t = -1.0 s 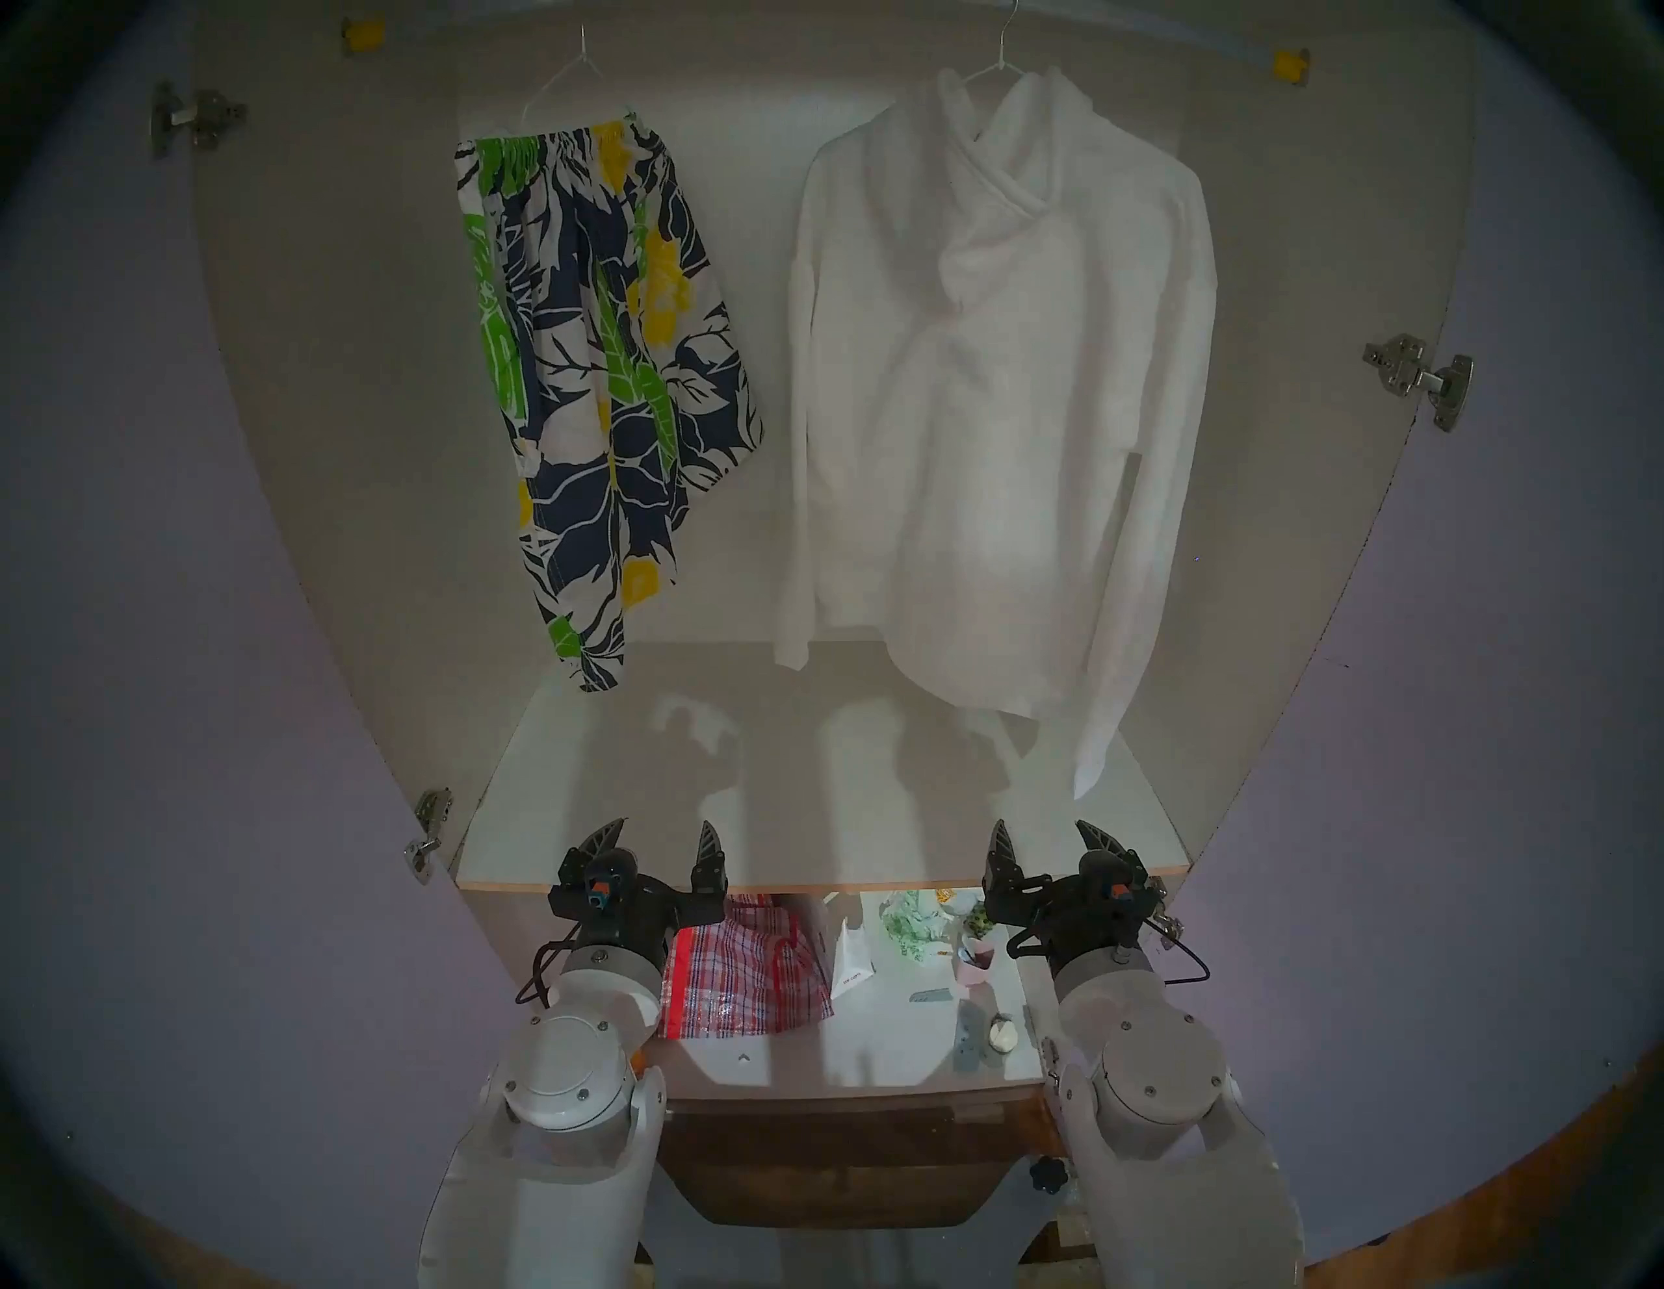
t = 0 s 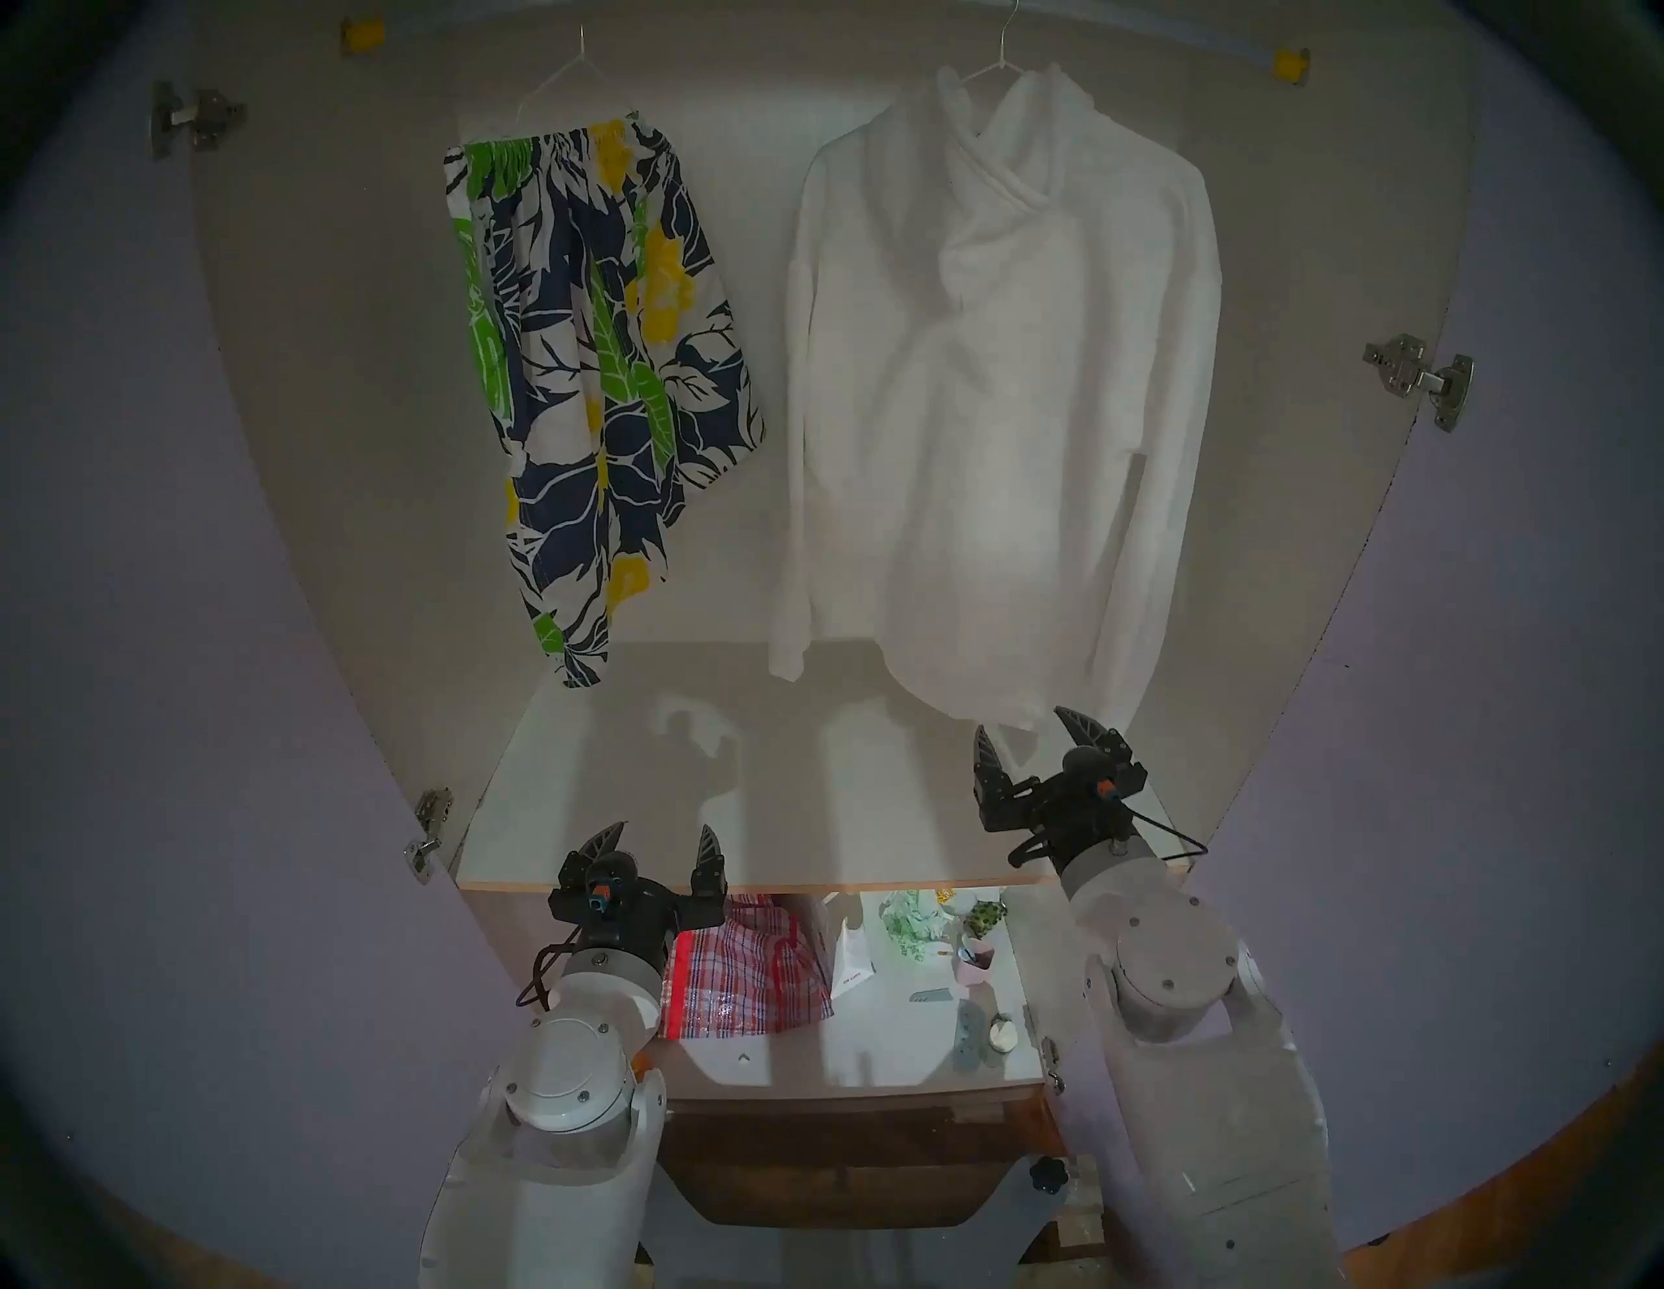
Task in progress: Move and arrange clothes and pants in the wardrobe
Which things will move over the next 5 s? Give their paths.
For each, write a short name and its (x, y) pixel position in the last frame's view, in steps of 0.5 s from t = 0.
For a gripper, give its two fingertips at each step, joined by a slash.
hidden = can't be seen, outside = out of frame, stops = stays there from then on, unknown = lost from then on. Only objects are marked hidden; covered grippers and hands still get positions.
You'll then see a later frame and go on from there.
white hoodie on hanger: (998, 400) (998, 400) (998, 400) (998, 400) (998, 400) (998, 400) (1052, 396) (1105, 392) (1136, 414) (1167, 437) (1162, 432)
robot's right gripper: (1054, 707)/(980, 727) (1048, 614)/(976, 637) (1021, 576)/(957, 600) (966, 529)/(908, 559) (932, 507)/(877, 537) (909, 436)/(855, 469) (974, 404)/(920, 438) (1162, 376)/(1099, 406) (1241, 390)/(1179, 412) (1138, 444)/(1079, 463) (1010, 523)/(956, 543)

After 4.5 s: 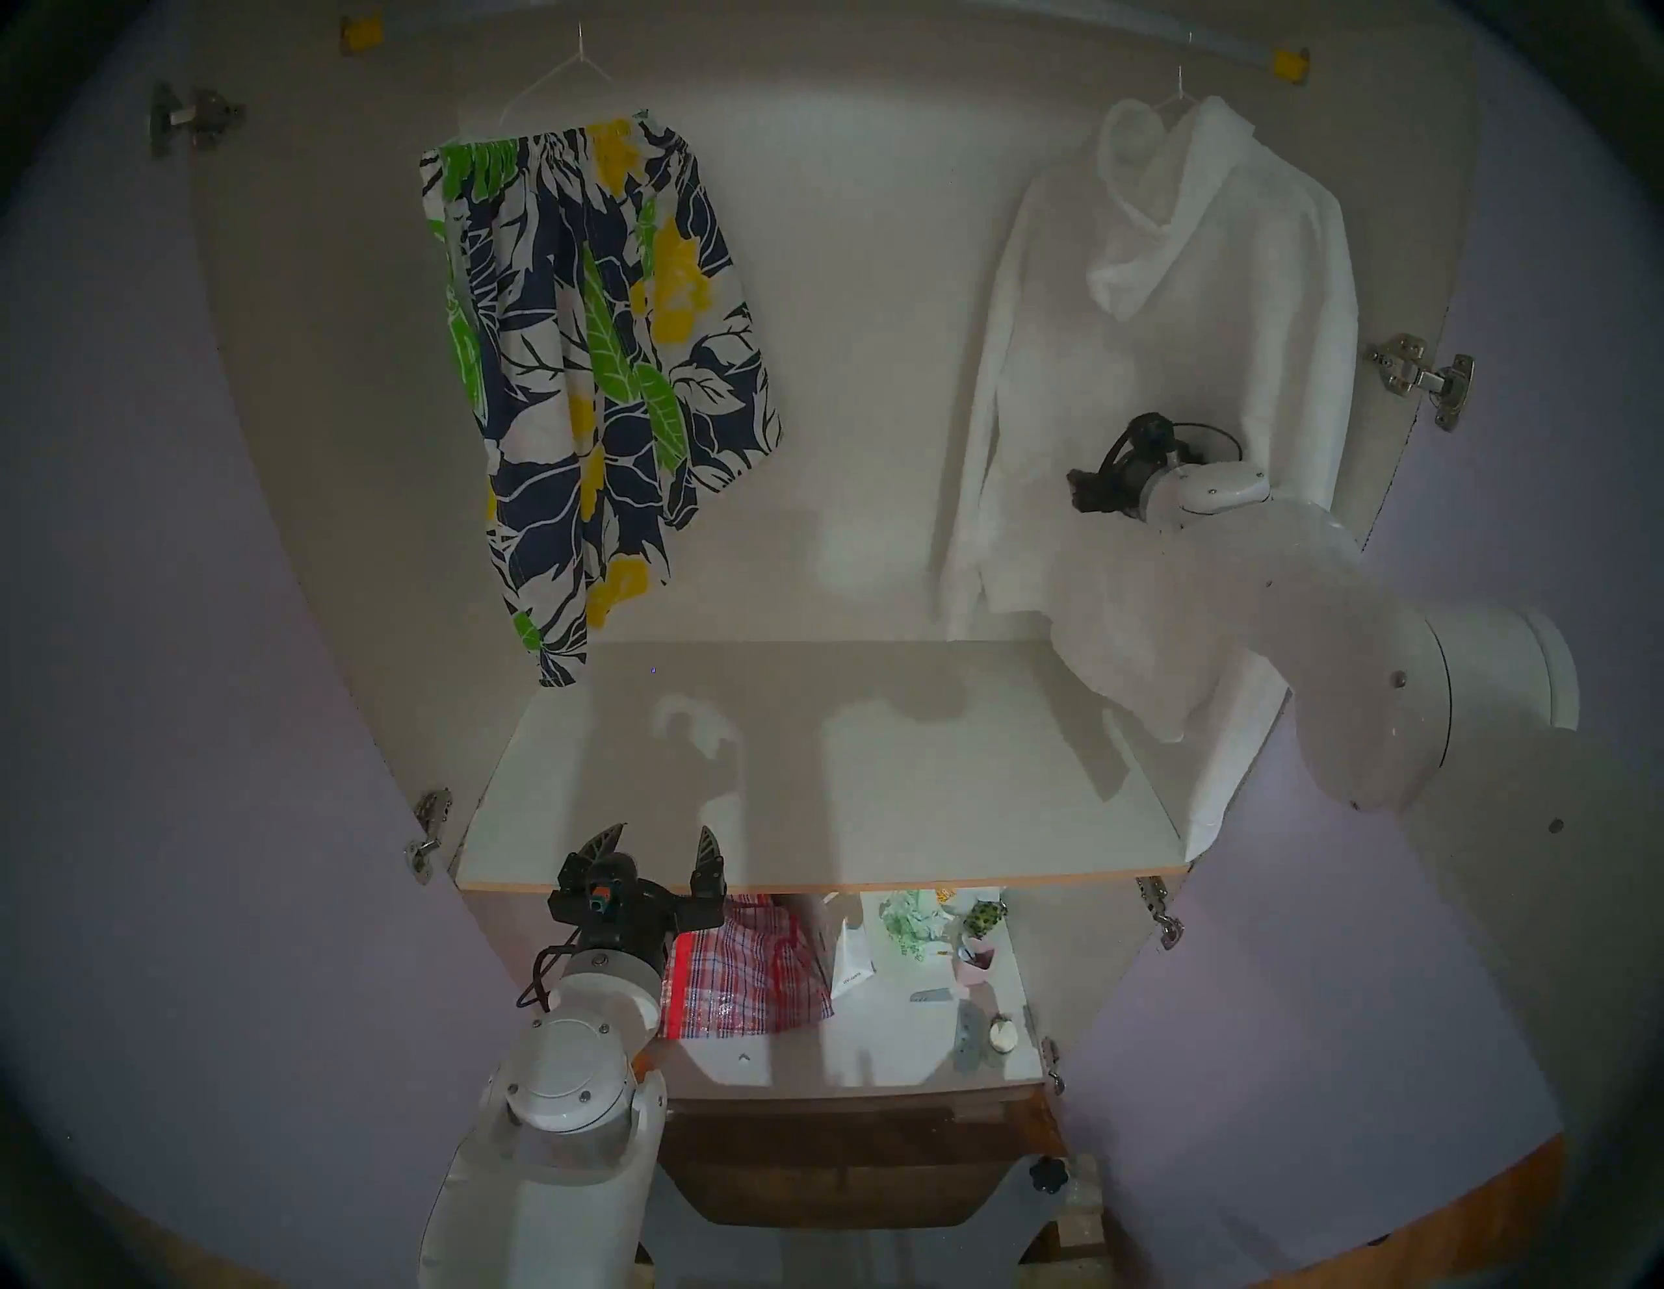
robot's left gripper: (623, 830)/(702, 831) (623, 832)/(703, 832) (630, 812)/(710, 815) (721, 681)/(804, 696) (706, 611)/(785, 628) (708, 598)/(779, 622) (707, 531)/(779, 549) (693, 487)/(762, 505) (661, 446)/(729, 461) (665, 410)/(730, 432) (644, 360)/(709, 388)
robot's right gripper: (1138, 444)/(1079, 463) (1010, 523)/(956, 543) (1004, 592)/(947, 604) (1022, 547)/(961, 557) (1048, 566)/(984, 574) (1045, 618)/(985, 619) (1037, 634)/(978, 633) stops

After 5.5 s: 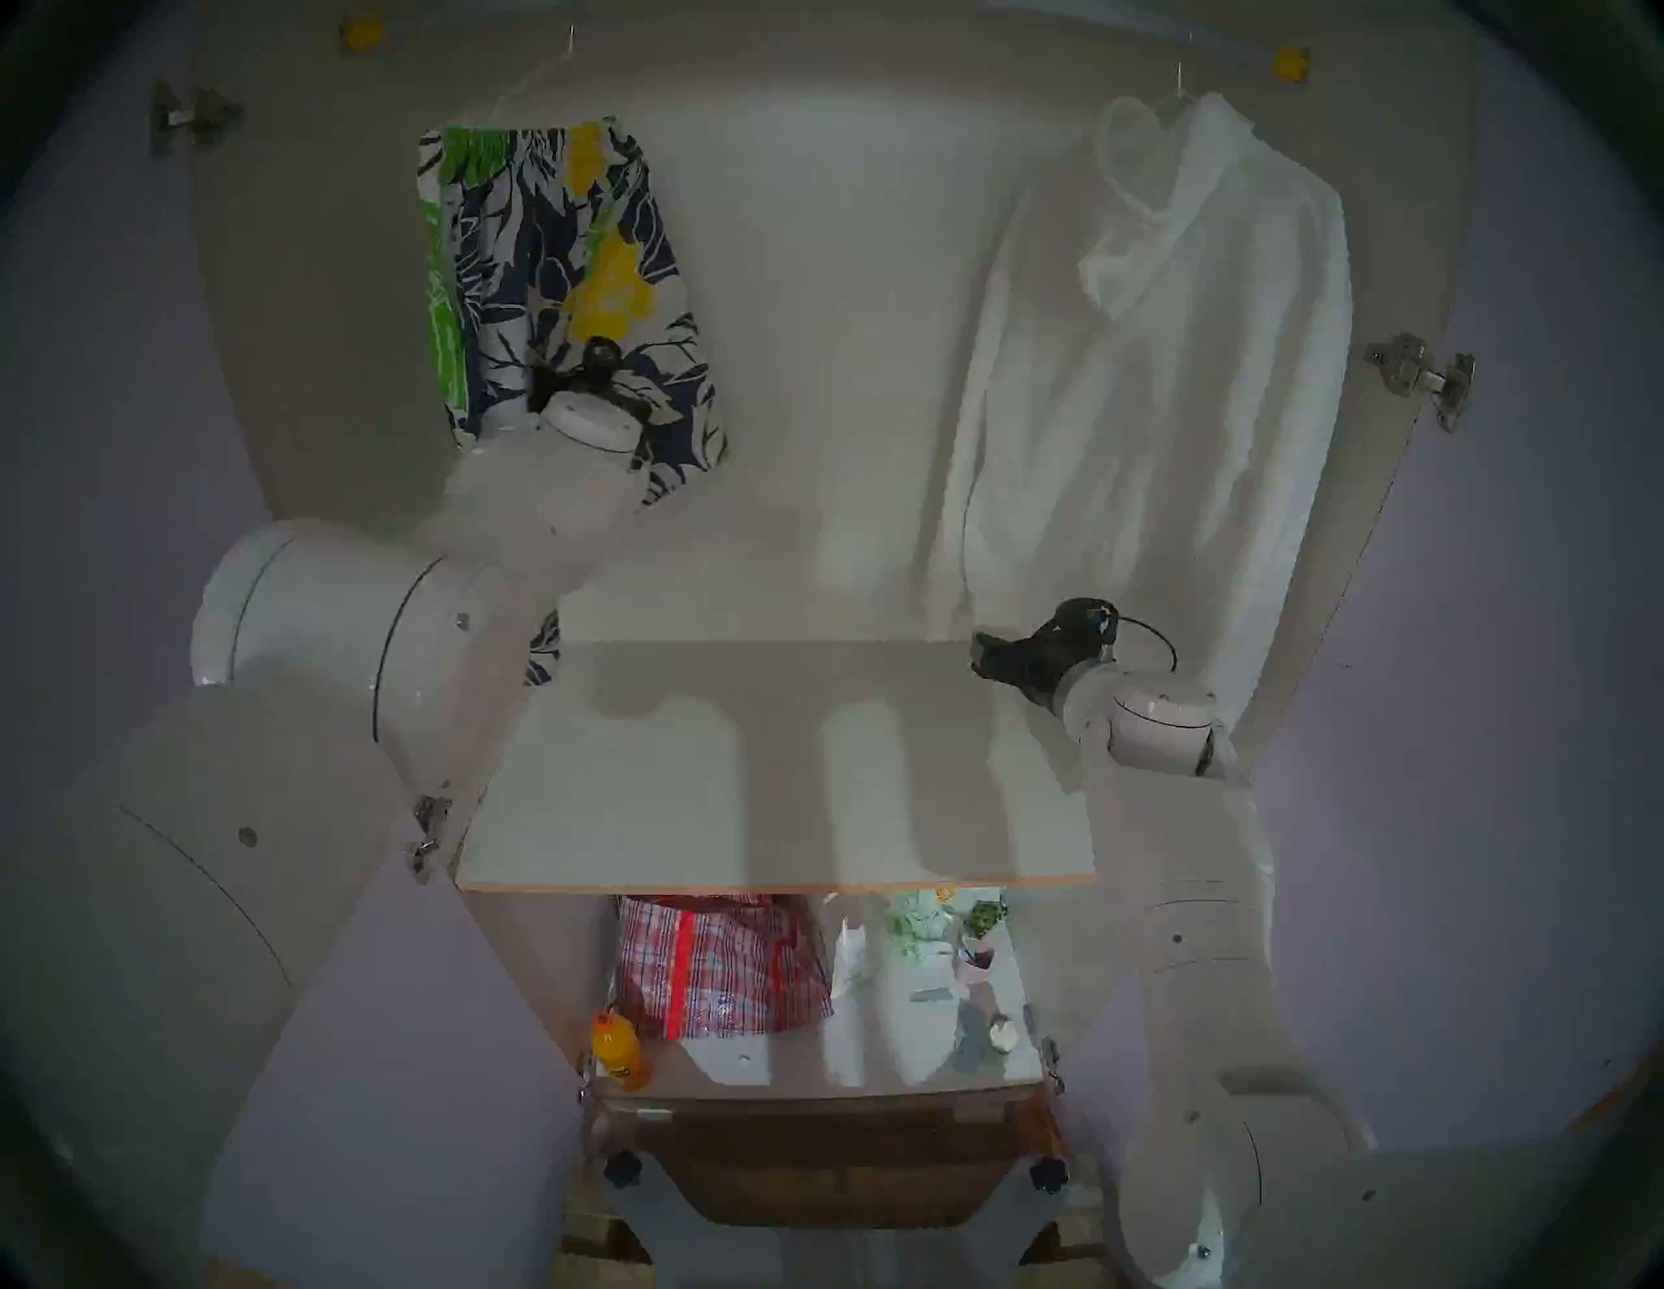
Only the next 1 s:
floral shorts on hanger: (556, 361) (437, 361) (460, 369)
robot's left gripper: (535, 369)/(603, 392) (407, 396)/(478, 412) (454, 411)/(523, 430)

